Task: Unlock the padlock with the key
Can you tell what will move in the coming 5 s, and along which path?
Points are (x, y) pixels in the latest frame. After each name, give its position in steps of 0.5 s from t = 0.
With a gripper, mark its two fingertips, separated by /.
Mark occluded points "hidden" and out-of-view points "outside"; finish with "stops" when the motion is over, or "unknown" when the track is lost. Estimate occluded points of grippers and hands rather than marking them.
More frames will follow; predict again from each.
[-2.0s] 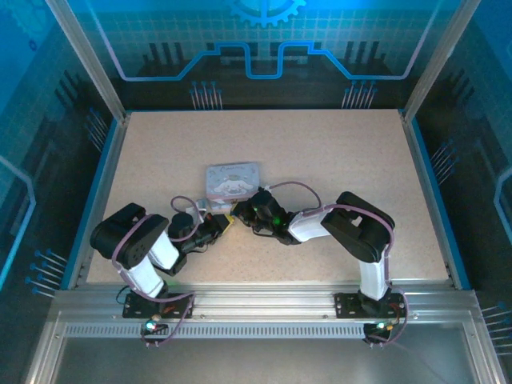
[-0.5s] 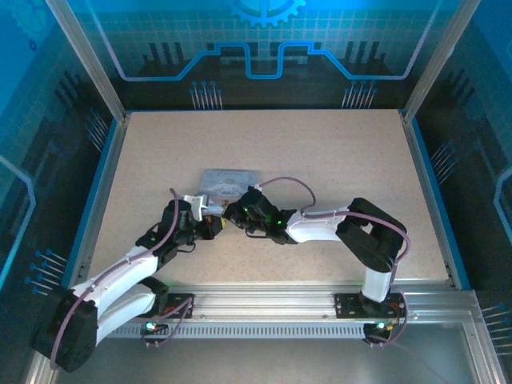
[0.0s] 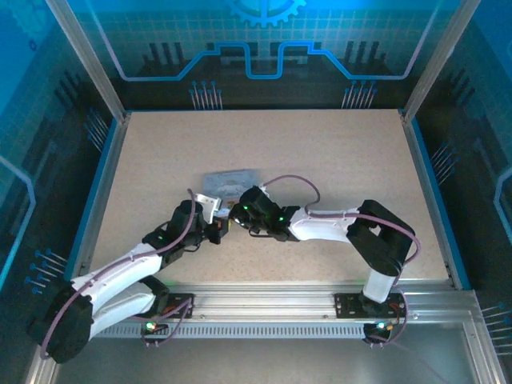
small blue padlock: (226, 218) (231, 222) (234, 222) (237, 220) (239, 219) (240, 217) (241, 215) (241, 216) (241, 217) (242, 219) (242, 222)
robot's left gripper: (227, 222)/(228, 222) (235, 228)/(235, 228) (231, 224)/(241, 229) (232, 225)/(237, 223) (237, 230)/(241, 226) (242, 225)/(244, 221) (242, 225)/(244, 221) (241, 224)/(243, 221) (240, 223)/(242, 220) (241, 223)/(241, 222) (246, 226)/(246, 226)
robot's right gripper: (234, 213)/(235, 213) (240, 219)/(241, 219) (243, 221)/(244, 222) (243, 221)/(243, 221) (244, 219)/(244, 220) (245, 215)/(246, 216) (243, 215)/(244, 216) (243, 215)/(244, 216) (244, 216)/(244, 217) (245, 216)/(245, 217) (249, 219)/(250, 220)

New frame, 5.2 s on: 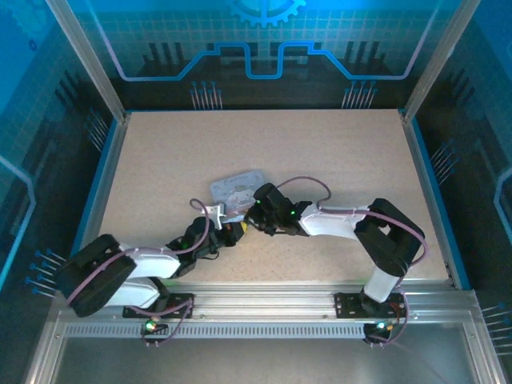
robot's left gripper: (244, 227)/(244, 227) (242, 230)/(242, 230) (241, 231)/(241, 231) (242, 233)/(242, 233) (243, 235)/(243, 235) (246, 235)/(246, 235) (251, 236)/(251, 236) (249, 234)/(249, 234) (242, 231)/(243, 231) (241, 223)/(249, 223) (247, 231)/(255, 239)
robot's right gripper: (248, 219)/(248, 220) (244, 222)/(250, 226) (245, 223)/(250, 227) (248, 226)/(249, 227) (250, 228)/(250, 229) (252, 228)/(252, 229) (255, 228)/(256, 229) (254, 228)/(255, 229) (248, 226)/(249, 226) (248, 225)/(249, 225) (253, 221)/(253, 222)

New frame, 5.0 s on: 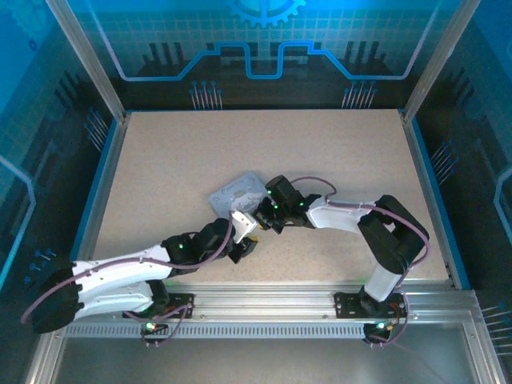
light blue tin box: (240, 201) (241, 201) (242, 201) (242, 200) (245, 200) (248, 201) (249, 201) (250, 201) (250, 200) stops
robot's left gripper: (247, 231)/(255, 239) (247, 232)/(255, 240) (247, 230)/(251, 235) (247, 230)/(248, 230) (244, 230)/(244, 230) (238, 224)/(246, 229) (247, 229)/(254, 238) (252, 228)/(255, 233) (254, 228)/(254, 228) (253, 226)/(253, 226) (249, 226)/(249, 226)

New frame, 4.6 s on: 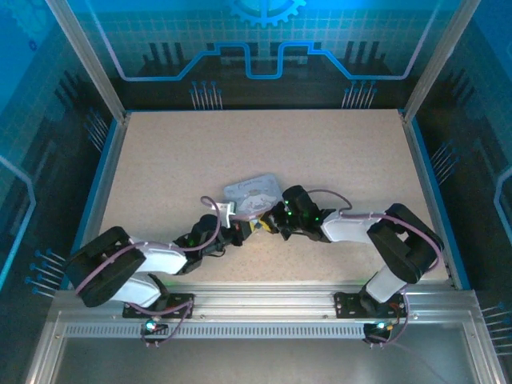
robot's left gripper: (251, 224)/(251, 224) (247, 225)/(250, 225) (248, 221)/(257, 229) (256, 233)/(260, 241) (255, 230)/(259, 238) (257, 227)/(262, 235) (258, 230)/(260, 232) (257, 230)/(258, 231) (253, 228)/(253, 228) stops

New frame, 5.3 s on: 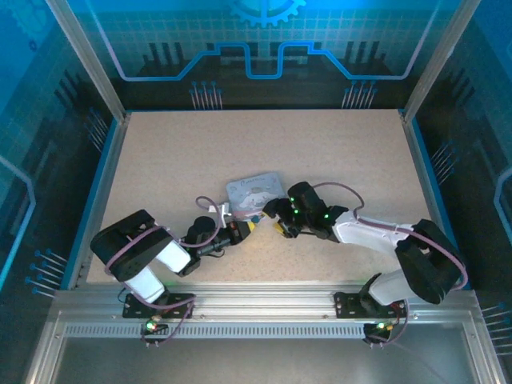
small blue padlock: (254, 220) (258, 223) (252, 220) (244, 215) (237, 207) (231, 201) (232, 201) hidden hidden hidden hidden
robot's left gripper: (252, 226)/(252, 226) (256, 227)/(256, 227) (248, 227)/(249, 227) (233, 216)/(234, 216) (227, 208)/(227, 208) (228, 208)/(228, 208) (229, 208)/(229, 208) (232, 211)/(232, 211) (235, 208)/(235, 208) (237, 205)/(237, 205) (240, 201)/(240, 201)
robot's right gripper: (265, 213)/(274, 225) (262, 218)/(271, 227) (276, 198)/(286, 207) (253, 167)/(266, 172) (247, 175)/(258, 177) (253, 196)/(263, 198) (258, 199)/(269, 200) (266, 191)/(280, 191) (268, 194)/(282, 192) stops

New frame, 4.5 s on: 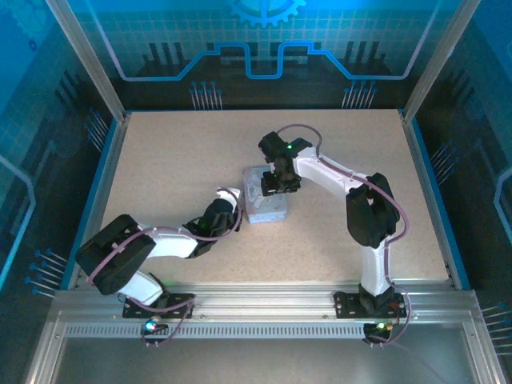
small blue padlock: hidden hidden (228, 197) (226, 201) (223, 211) (224, 218) stops
robot's left gripper: (237, 205)/(237, 205) (240, 201)/(240, 201) (231, 205)/(231, 205) (224, 207)/(224, 207) (219, 219)/(219, 219) (213, 228)/(220, 226) (203, 219)/(220, 218) (180, 186)/(207, 183) (180, 180)/(205, 180) (180, 186)/(206, 190) (167, 182)/(194, 182)
robot's right gripper: (269, 195)/(283, 193) (268, 195)/(282, 193) (268, 195)/(282, 192) (271, 201)/(286, 198) (274, 231)/(288, 229) (268, 233)/(282, 232) (277, 227)/(291, 227) (326, 184)/(355, 191) (347, 185)/(377, 193) (339, 193)/(368, 195) (345, 182)/(373, 184)

